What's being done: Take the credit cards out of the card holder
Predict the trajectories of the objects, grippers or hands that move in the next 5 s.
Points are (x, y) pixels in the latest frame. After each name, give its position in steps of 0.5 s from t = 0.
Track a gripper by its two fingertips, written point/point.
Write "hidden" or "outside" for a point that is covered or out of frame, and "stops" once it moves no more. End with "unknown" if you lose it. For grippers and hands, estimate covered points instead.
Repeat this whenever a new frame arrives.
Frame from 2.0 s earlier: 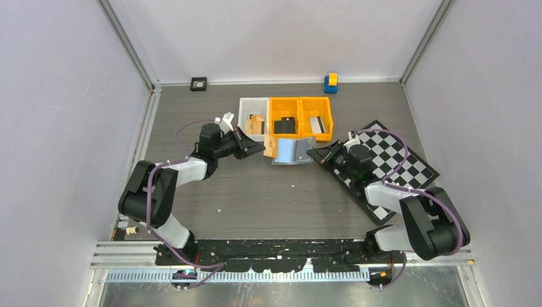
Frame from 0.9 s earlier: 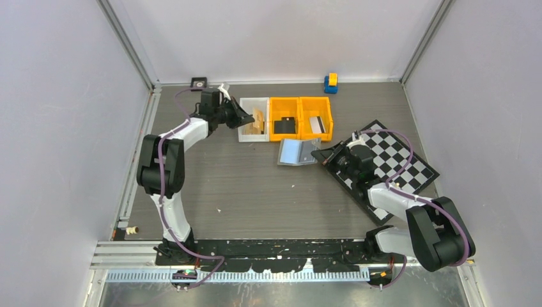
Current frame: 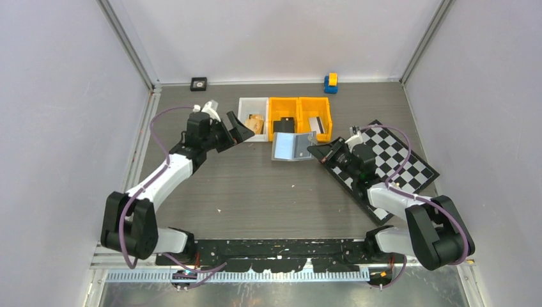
grey card holder: (294, 146) (293, 145) (288, 145) (286, 144) (277, 148) (273, 152) (269, 155) (269, 155) (270, 154) (272, 162) (276, 161)
robot's left gripper: (236, 141)/(253, 132) (233, 154)/(250, 143) (261, 161)/(277, 161) (265, 163)/(281, 162) (266, 162)/(281, 161) (264, 157)/(276, 156) (267, 156)/(268, 156) (267, 156)/(268, 156) (269, 154)/(269, 154) (264, 167)/(275, 163) (266, 165)/(272, 163)
robot's right gripper: (310, 148)/(310, 148) (310, 147)/(310, 147) (303, 146)/(303, 147) (301, 146)/(301, 146) (292, 148)/(292, 148) (283, 153)/(283, 153) (282, 154)/(284, 155) (284, 153)/(285, 154) (284, 152)/(285, 153) (283, 162)/(284, 162) (292, 160)/(293, 160)

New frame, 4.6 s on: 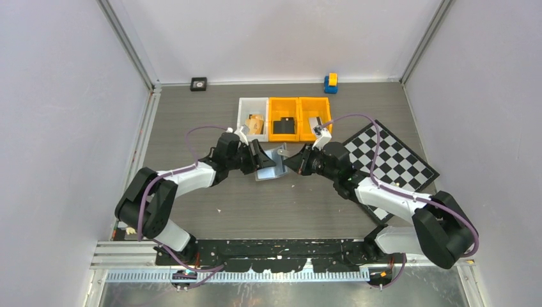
grey card holder: (272, 164) (277, 160) (272, 168) (275, 158) (277, 157) (276, 154) (278, 157) (276, 157) (278, 158) (280, 156) (282, 156)
black credit card: hidden hidden (268, 167) (270, 158) (270, 157) (267, 154) (267, 157) (265, 157) (268, 157) stops
second black credit card: hidden hidden (275, 168) (282, 157) (284, 155) (284, 153) (287, 156) (285, 156) (289, 157) stops
robot's left gripper: (264, 167)/(274, 163) (266, 164)/(271, 162) (270, 168)/(271, 168) (266, 160)/(270, 158) (259, 153)/(264, 148) (262, 153)/(263, 152) (262, 154)/(263, 154) (261, 155)/(261, 154) (264, 155)/(265, 154) stops
robot's right gripper: (285, 162)/(285, 162) (293, 159)/(294, 159) (279, 166)/(280, 166) (290, 158)/(291, 158) (291, 155)/(292, 156) (291, 152)/(292, 153) (299, 153)/(307, 156) (295, 151)/(300, 152) (283, 158)/(287, 160) stops

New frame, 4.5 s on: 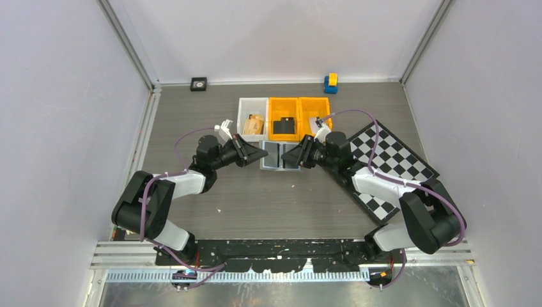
grey card holder: (280, 156) (282, 155) (284, 155) (286, 154) (285, 156) (281, 155) (274, 153) (264, 155) (252, 157) (245, 156) (244, 156)
black credit card: (270, 155) (272, 155) (273, 154) (274, 154) (274, 154) (274, 154) (281, 151) (292, 150) (295, 143) (286, 124) (284, 126)
second black credit card: (290, 156) (293, 155) (295, 155) (297, 154) (296, 155) (292, 155) (284, 153) (272, 155) (260, 156) (253, 154) (251, 154)
robot's left gripper: (267, 153)/(267, 152) (268, 153)/(268, 153) (270, 155)/(271, 155) (271, 152)/(271, 152) (269, 152)/(269, 152) (266, 153)/(266, 153) (261, 150)/(262, 149) (248, 151)/(248, 150) (236, 153)/(237, 152) (230, 154)/(231, 154) (231, 155)/(232, 154)
robot's right gripper: (283, 156)/(286, 157) (282, 154)/(286, 156) (279, 156)/(282, 158) (281, 153)/(281, 153) (282, 154)/(282, 154) (281, 154)/(281, 154) (284, 151)/(284, 151) (298, 149)/(298, 149) (302, 141)/(302, 141) (288, 117)/(288, 117) (285, 118)/(288, 119)

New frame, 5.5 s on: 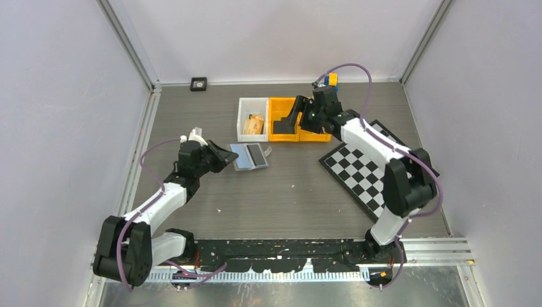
grey card holder: (249, 156) (252, 157) (255, 158) (255, 157) (255, 157) (256, 158) (256, 159) (260, 162) (268, 160) (271, 153) (274, 147)
second black credit card: (257, 155) (260, 156) (262, 157) (262, 155) (262, 155) (263, 157) (263, 158) (268, 162) (275, 159) (280, 152) (283, 146)
robot's left gripper: (236, 155)/(236, 154) (239, 155)/(239, 155) (241, 156)/(241, 155) (241, 156)/(241, 155) (241, 156)/(241, 155) (241, 156)/(242, 156) (242, 157)/(242, 156) (245, 158)/(246, 157) (255, 158)/(255, 158) (255, 152)/(256, 152) (258, 146)/(259, 146)
robot's right gripper: (285, 123)/(302, 127) (294, 120)/(313, 124) (301, 123)/(307, 124) (301, 127)/(307, 127) (298, 129)/(304, 129) (294, 125)/(300, 125) (288, 117)/(307, 119) (296, 121)/(317, 127) (301, 140)/(323, 146) (298, 139)/(318, 143) (287, 139)/(300, 143)

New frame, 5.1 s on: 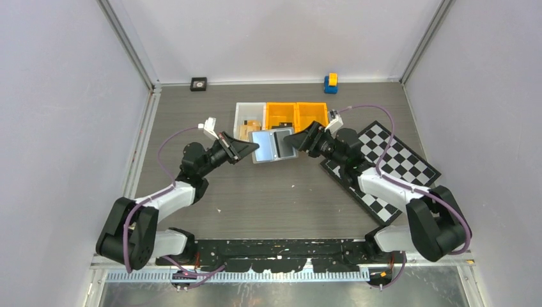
grey card holder: (274, 145) (274, 145) (275, 146) (274, 149) (267, 152) stops
second black credit card: (284, 144) (284, 143) (285, 145) (283, 147) (276, 148) (275, 145) (274, 147) (273, 149) (272, 149) (268, 152) (267, 149)
robot's left gripper: (258, 145)/(258, 144) (257, 143)/(257, 142) (230, 155)/(236, 144) (258, 154)/(264, 153) (268, 155)/(272, 153) (267, 150)/(268, 149) (265, 153)/(266, 153) (264, 154)/(267, 151) (265, 154)/(265, 154) (261, 155)/(261, 155) (259, 155)/(262, 151)
robot's right gripper: (285, 138)/(295, 143) (284, 140)/(286, 141) (286, 144)/(287, 145) (284, 146)/(285, 147) (275, 147)/(276, 148) (273, 143)/(273, 143) (273, 146)/(273, 146) stops

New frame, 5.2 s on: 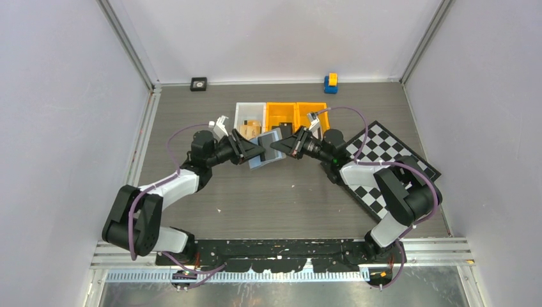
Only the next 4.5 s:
grey card holder: (265, 148) (270, 144) (286, 138) (317, 132) (335, 129) (332, 134) (313, 133) (292, 135) (275, 139) (272, 142)
second black credit card: (267, 148) (264, 145) (264, 143) (272, 135) (278, 128) (279, 131) (280, 132) hidden hidden hidden
robot's left gripper: (261, 152)/(264, 149) (261, 147)/(261, 147) (256, 148)/(256, 147) (266, 137)/(267, 137) (275, 129)/(275, 128) (275, 128)/(282, 125) (255, 135)/(272, 130) (259, 149)/(272, 143) (266, 143)/(275, 139) (271, 142)/(271, 142)
robot's right gripper: (271, 145)/(271, 146) (276, 142)/(276, 142) (297, 136)/(297, 137) (339, 125)/(340, 126) (343, 132)/(344, 133) (341, 135)/(342, 136) (324, 134)/(325, 135) (298, 132)/(299, 133) (284, 137)/(285, 138) (280, 139)/(280, 140)

